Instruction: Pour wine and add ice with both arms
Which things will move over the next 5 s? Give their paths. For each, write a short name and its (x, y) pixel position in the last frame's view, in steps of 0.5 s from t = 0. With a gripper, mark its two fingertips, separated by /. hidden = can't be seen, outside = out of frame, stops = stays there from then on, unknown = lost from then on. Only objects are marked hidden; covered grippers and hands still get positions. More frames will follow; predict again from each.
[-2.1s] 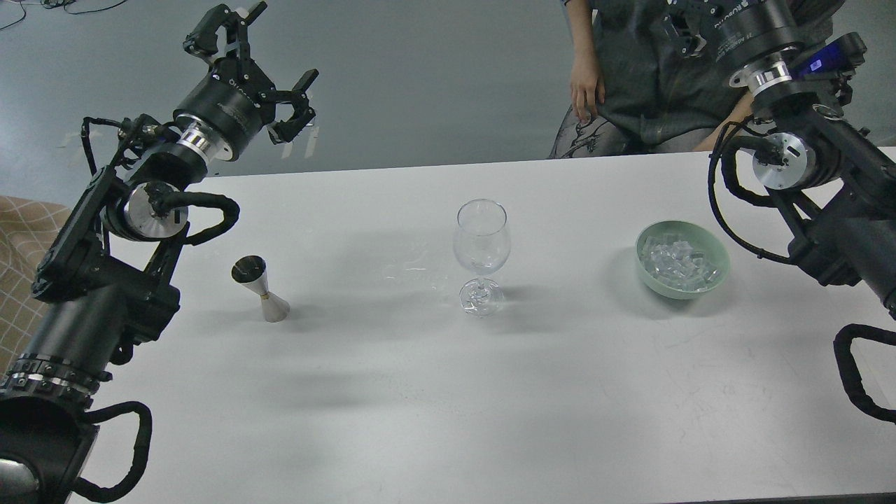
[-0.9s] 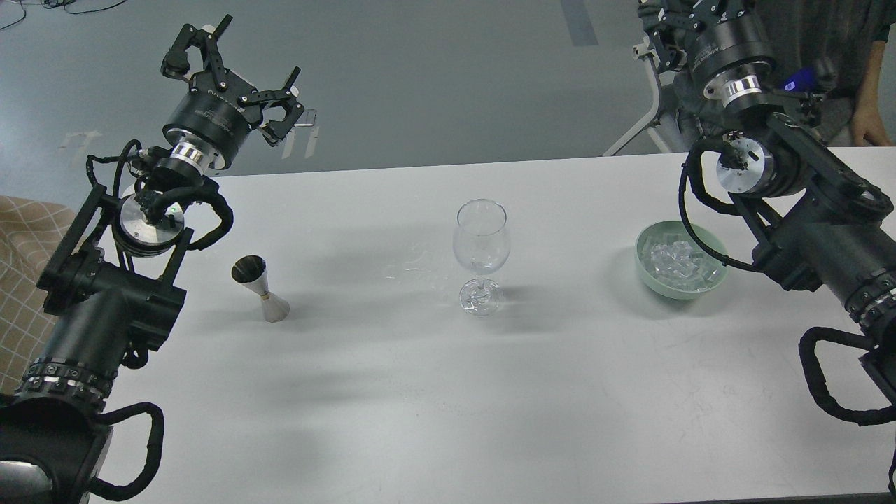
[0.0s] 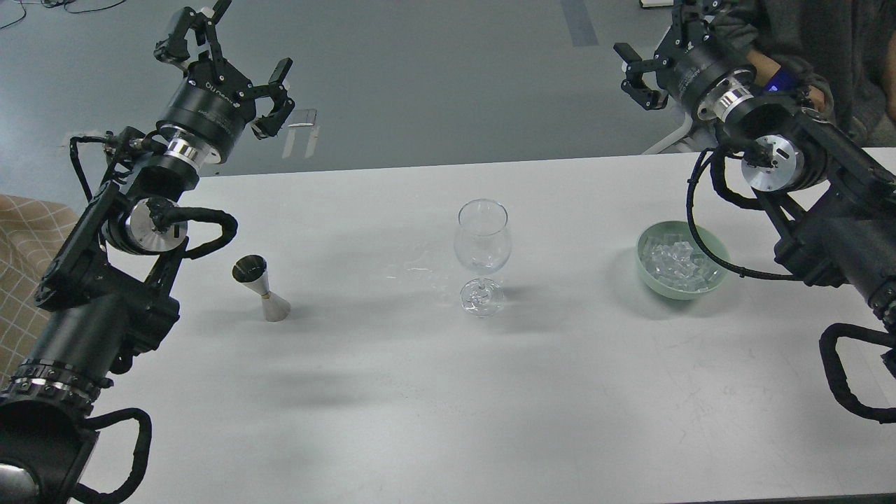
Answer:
robot's left gripper: (227, 2)/(284, 57) (240, 13)/(297, 68) (251, 13)/(307, 70) (266, 22)/(318, 80) (254, 12)/(310, 70) (264, 15)/(315, 71) (200, 61)/(266, 111) (170, 206)/(240, 240) (198, 285)/(263, 307) (219, 283)/(279, 300) (233, 281)/(289, 299)

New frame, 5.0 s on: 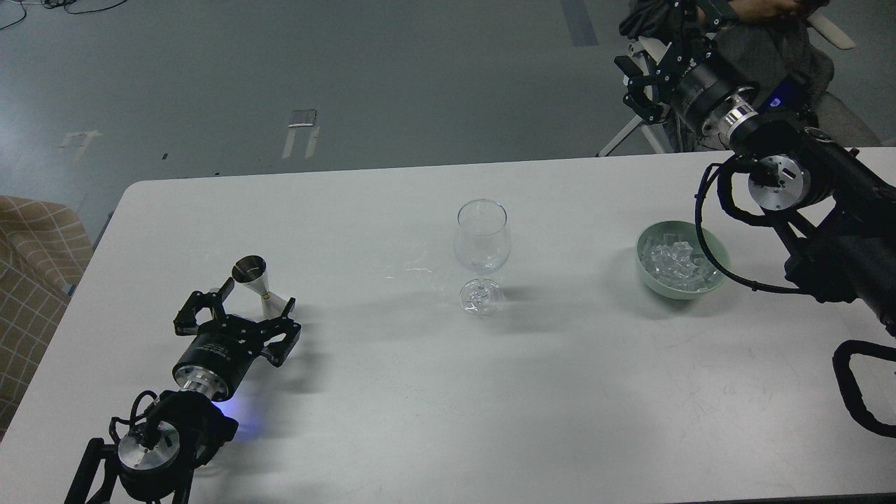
steel jigger: (262, 288) (262, 288) (264, 283) (266, 273) (313, 238) (361, 204) (400, 187) (431, 182) (445, 183) (449, 176) (444, 174)
robot's left gripper: (233, 280)/(289, 299) (251, 268)/(282, 278) (259, 270)/(273, 274) (264, 261)/(264, 261) (286, 197)/(286, 197) (363, 198)/(363, 198) (410, 182)/(410, 182) (440, 178)/(440, 178) (446, 178)/(446, 178) (447, 166)/(447, 166) (438, 165)/(438, 165)
robot's right gripper: outside/(620, 59) outside/(621, 64) outside/(621, 63) outside/(621, 63) (651, 8)/(617, 72) stops

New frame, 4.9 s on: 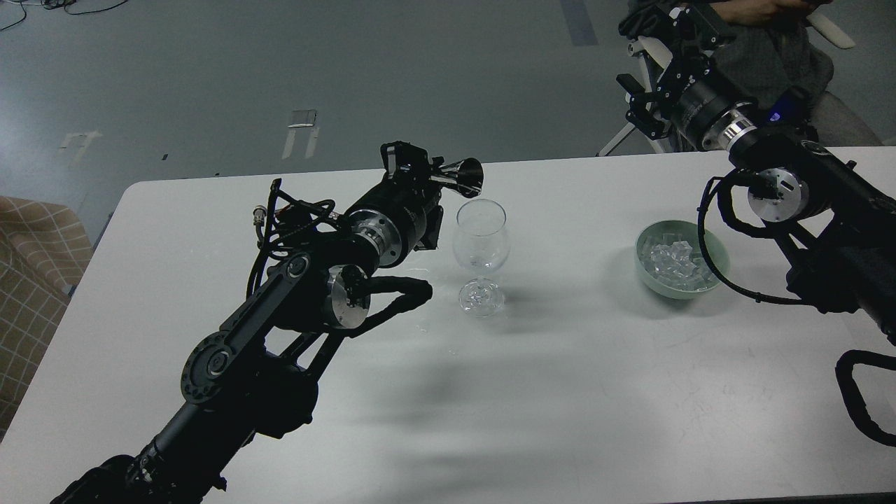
steel jigger: (445, 175) (441, 172) (436, 171) (431, 169) (414, 164) (338, 141) (289, 188) (257, 232) (226, 275) (228, 283) (229, 289)
robot's left gripper: (440, 166)/(440, 166) (434, 161)/(434, 161) (438, 158)/(438, 158) (437, 156)/(437, 156) (429, 150)/(429, 150) (346, 122)/(346, 122) (267, 225)/(267, 225) (228, 249)/(228, 249) (228, 270)/(228, 270) (228, 280)/(233, 282) (225, 284)/(240, 288)
robot's right gripper: (655, 13)/(622, 76) (656, 12)/(623, 75) (656, 13)/(623, 76) (656, 14)/(623, 77) (655, 20)/(622, 83) (658, 19)/(625, 82) (653, 22)/(620, 84) (651, 22)/(619, 85) (651, 25)/(619, 87) stops

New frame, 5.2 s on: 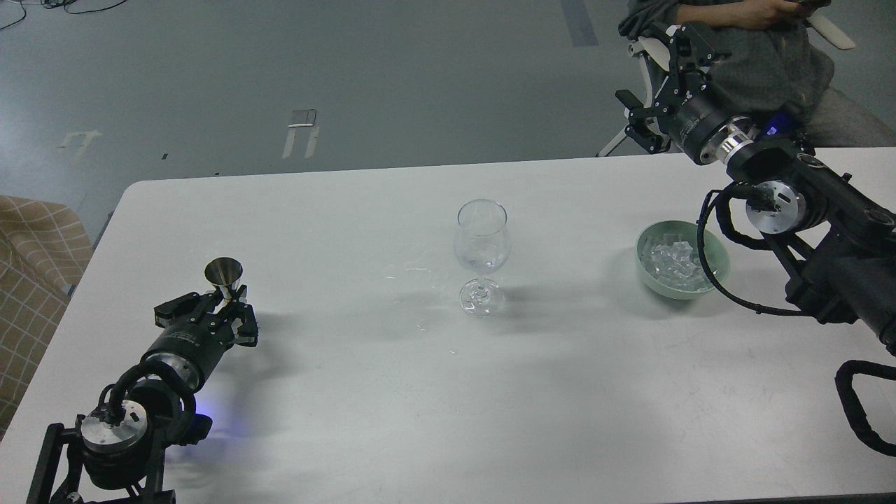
clear ice cube: (671, 251) (671, 251) (671, 251) (671, 251) (671, 251) (671, 251) (671, 251) (671, 251) (671, 251) (675, 226) (690, 144)
robot's left gripper: (221, 284)/(245, 289) (202, 287)/(260, 300) (202, 295)/(260, 309) (134, 310)/(198, 330) outside/(77, 207) (68, 34)/(130, 96) (121, 16)/(170, 78) (130, 19)/(178, 80) (134, 20)/(182, 81) stops
robot's right gripper: (652, 31)/(621, 92) (652, 31)/(620, 92) (652, 30)/(620, 92) (664, 25)/(631, 87) (695, 29)/(671, 93) (707, 112)/(741, 135) (705, 216)/(751, 206) (679, 238)/(708, 232) (664, 251)/(692, 245) (671, 250)/(682, 248) (671, 243)/(672, 243)

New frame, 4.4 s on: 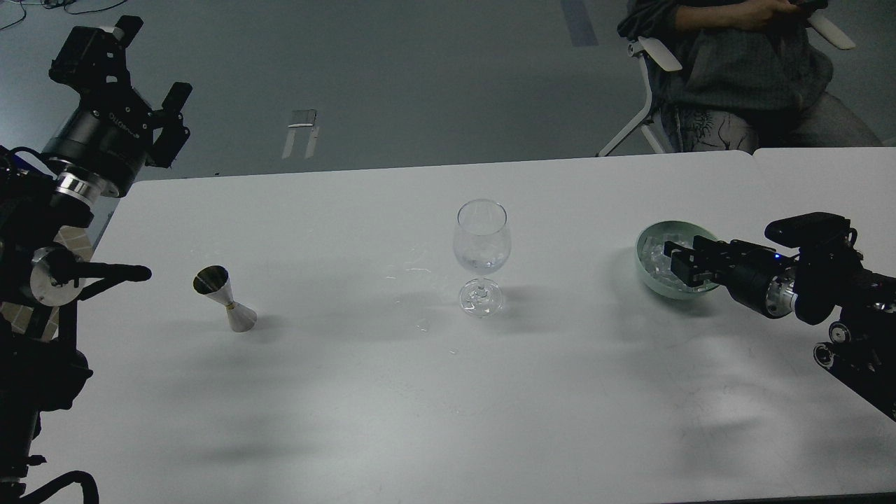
clear ice cube: (671, 251) (686, 168) (701, 86) (687, 12) (516, 108) (481, 161) (487, 180) (490, 197) (479, 248) (480, 256) (480, 259)
robot's left gripper: (133, 20)/(181, 81) (136, 16)/(184, 78) (135, 10)/(184, 73) (139, 9)/(189, 71) (144, 14)/(193, 75) (148, 16)/(196, 78) (149, 15)/(196, 77) (148, 16)/(196, 77) (148, 16)/(196, 77) (144, 11)/(193, 73) (195, 0)/(231, 67)
robot's right gripper: (667, 251)/(688, 247) (672, 254)/(674, 254) (723, 158)/(724, 157) (665, 29)/(667, 28) (508, 129)/(509, 128) (478, 176)/(480, 173) (486, 194)/(488, 191) (484, 218)/(497, 203) (475, 225)/(499, 197) (463, 109)/(512, 85) outside

